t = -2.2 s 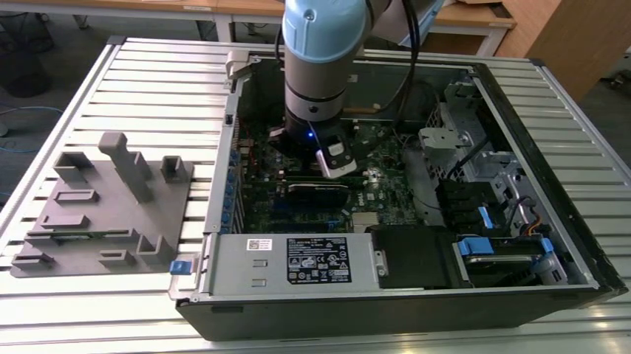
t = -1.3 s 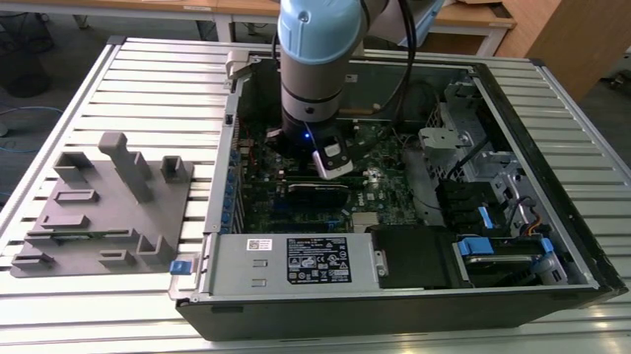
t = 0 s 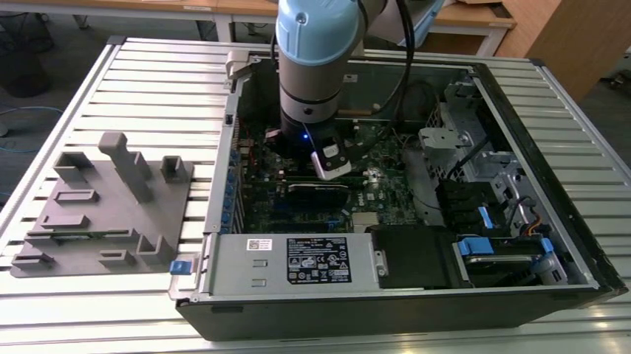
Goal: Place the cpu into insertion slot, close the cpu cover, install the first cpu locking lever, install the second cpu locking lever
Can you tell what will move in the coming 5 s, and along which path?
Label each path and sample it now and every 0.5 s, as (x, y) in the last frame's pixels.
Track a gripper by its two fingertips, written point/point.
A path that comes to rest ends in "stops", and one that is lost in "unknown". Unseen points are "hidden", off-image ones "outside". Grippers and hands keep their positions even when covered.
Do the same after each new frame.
gripper: (304, 174)/(304, 174) (305, 171)/(304, 171) (305, 167)/(305, 167) (305, 163)/(305, 163) (306, 162)/(305, 162) (308, 159)/(308, 159) (313, 157)/(313, 157) (319, 156)/(319, 156) (325, 154)/(325, 154) (331, 153)/(331, 153) (332, 153)/(332, 153)

